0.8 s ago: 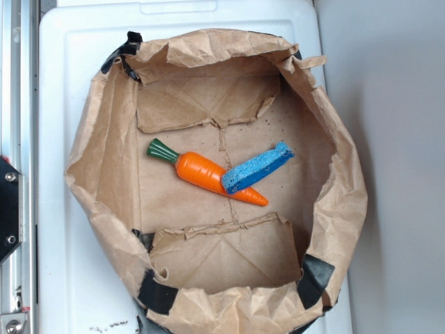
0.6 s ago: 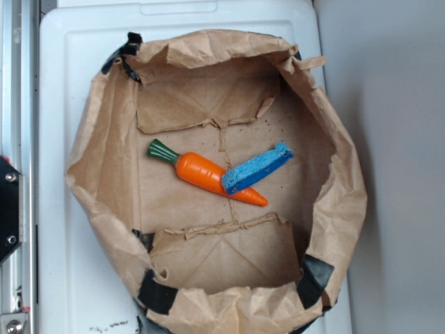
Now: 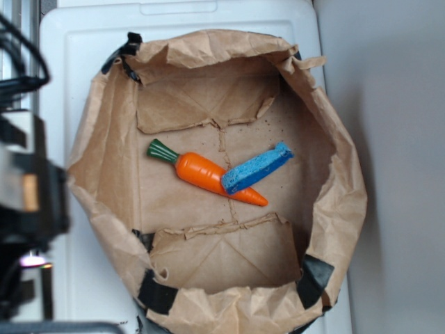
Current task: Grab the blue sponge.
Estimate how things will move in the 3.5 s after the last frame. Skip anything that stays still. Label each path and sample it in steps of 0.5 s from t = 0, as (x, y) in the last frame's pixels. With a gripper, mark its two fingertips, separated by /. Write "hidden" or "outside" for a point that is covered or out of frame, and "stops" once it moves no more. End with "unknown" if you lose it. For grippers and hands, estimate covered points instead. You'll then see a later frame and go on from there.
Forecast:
blue sponge: (257, 168) (257, 168) (257, 168) (257, 168) (257, 168) (257, 168) (257, 168) (252, 181)
black robot gripper: outside (143, 129)/(143, 223) (175, 126)/(175, 216) (202, 125)/(202, 212) (229, 129)/(229, 207) (256, 135)/(256, 201) (273, 139)/(271, 197) (268, 157)/(268, 191)

